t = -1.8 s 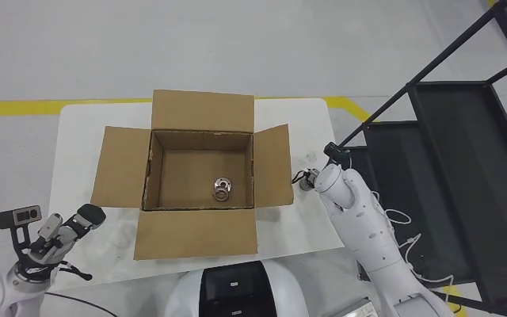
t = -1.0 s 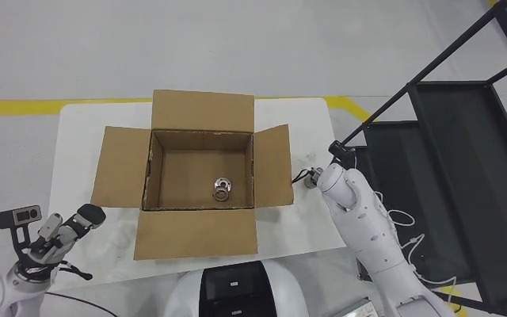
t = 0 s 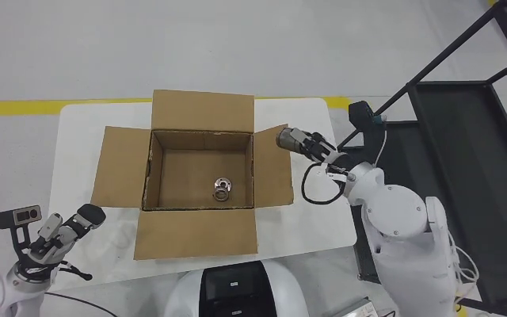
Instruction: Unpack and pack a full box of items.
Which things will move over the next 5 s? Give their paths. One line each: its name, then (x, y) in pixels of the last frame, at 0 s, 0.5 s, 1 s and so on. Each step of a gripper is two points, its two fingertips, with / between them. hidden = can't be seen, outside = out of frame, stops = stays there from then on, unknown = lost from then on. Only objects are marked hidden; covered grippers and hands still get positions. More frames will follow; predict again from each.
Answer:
metal cylinder: (288, 139) (257, 154) (225, 169) (209, 174) (197, 176) hidden hidden hidden (174, 202) stops
robot's left gripper: (100, 206)/(54, 218) (100, 206)/(54, 218) (100, 206)/(54, 218) (100, 206)/(54, 218) (100, 206)/(53, 218) (100, 206)/(54, 218) (100, 205)/(53, 217) (57, 192)/outside (79, 180)/(51, 170) (104, 177)/(75, 169) (113, 181)/(71, 188)
robot's right gripper: (292, 131)/(304, 139) (225, 163)/(237, 168) (219, 163)/(232, 168) (200, 158)/(215, 162) (186, 170)/(204, 168) (186, 175)/(203, 170) (157, 168)/(202, 162) (162, 136)/(202, 147) (242, 112)/(267, 136) (283, 139)/(302, 170) (245, 133)/(257, 158)

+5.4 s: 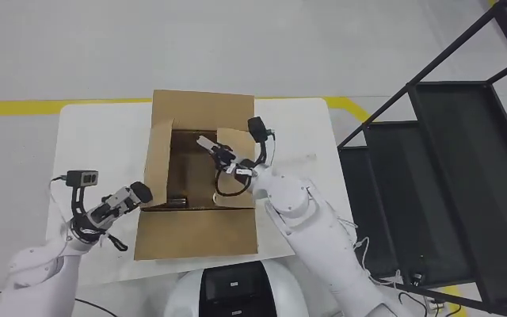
cardboard box: (197, 173) (197, 173) (197, 173) (197, 173) (197, 169) (196, 166) stops
robot's left gripper: (150, 187)/(125, 191) (158, 184)/(144, 184) (134, 187)/(95, 197) (117, 192)/(69, 205) (124, 193)/(79, 208) (121, 197)/(75, 214) (135, 197)/(95, 212) (152, 179)/(136, 182) stops
robot's right gripper: (198, 137)/(221, 160) (185, 144)/(216, 162) (206, 149)/(227, 166) (238, 196)/(259, 215) (225, 217)/(244, 233) (226, 193)/(232, 209) (208, 176)/(218, 192) (187, 161)/(206, 173) (183, 149)/(206, 159) (186, 147)/(210, 157) (232, 85)/(252, 107)

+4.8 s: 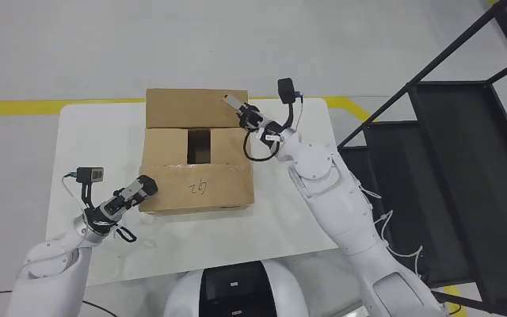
robot's left gripper: (154, 180)/(139, 183) (154, 179)/(139, 182) (158, 180)/(147, 183) (158, 177)/(146, 181) (141, 176)/(125, 186) (142, 164)/(127, 166) (145, 161)/(137, 152) (149, 162)/(145, 150) stops
robot's right gripper: (225, 96)/(244, 117) (238, 82)/(260, 103) (231, 80)/(245, 105) (243, 74)/(244, 100) (226, 117)/(235, 137) (224, 136)/(240, 153) (224, 134)/(240, 152) (230, 125)/(244, 144) (234, 121)/(247, 140) (246, 121)/(255, 144) (258, 148)/(262, 178)

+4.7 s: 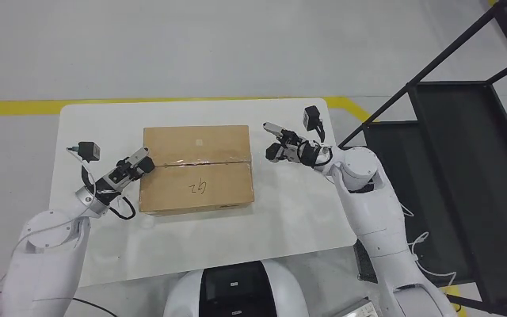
robot's right gripper: (265, 123)/(267, 152) (256, 154)/(261, 185) (260, 138)/(254, 169) (251, 146)/(242, 172) (245, 141)/(243, 163) (248, 131)/(247, 153) (224, 139)/(230, 157) (223, 142)/(227, 159) (228, 135)/(239, 152) (215, 137)/(227, 152) (203, 148)/(219, 159)

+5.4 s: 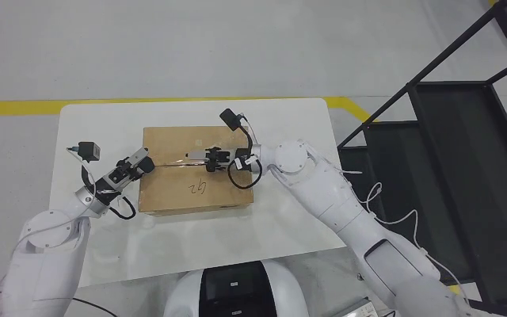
robot's left gripper: (149, 162)/(145, 150) (149, 162)/(146, 149) (150, 162)/(148, 149) (149, 160)/(147, 148) (149, 159)/(147, 148) (117, 151)/(102, 141) (129, 153)/(122, 134) (135, 154)/(129, 136) (134, 155)/(129, 137) (130, 155)/(121, 138) (101, 155)/(84, 138)
robot's right gripper: (187, 155)/(207, 162) (179, 156)/(200, 162) (199, 137)/(220, 149) (205, 128)/(224, 143) (213, 137)/(213, 137) (203, 145)/(203, 145) (196, 154)/(197, 155) (191, 160)/(191, 160) (182, 163)/(193, 163) (163, 166)/(191, 162) (189, 157)/(211, 159)

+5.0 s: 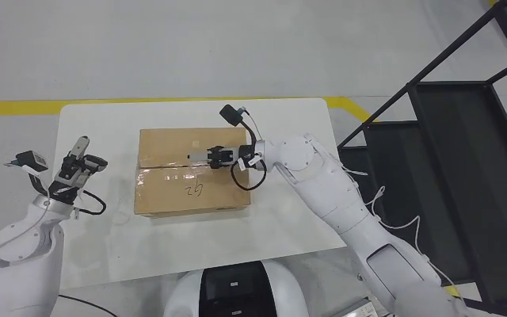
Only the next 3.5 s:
robot's left gripper: (101, 155)/(84, 138) (101, 157)/(84, 140) (101, 157)/(84, 140) (100, 161)/(83, 144) (96, 163)/(80, 146) (105, 165)/(92, 147) (110, 170)/(79, 167) (134, 167)/(116, 157)
robot's right gripper: (189, 157)/(211, 159) (195, 156)/(216, 159) (188, 163)/(210, 166) (154, 165)/(181, 166) (127, 169)/(156, 169) (136, 162)/(156, 165) (186, 145)/(198, 155) (200, 162)/(212, 166)

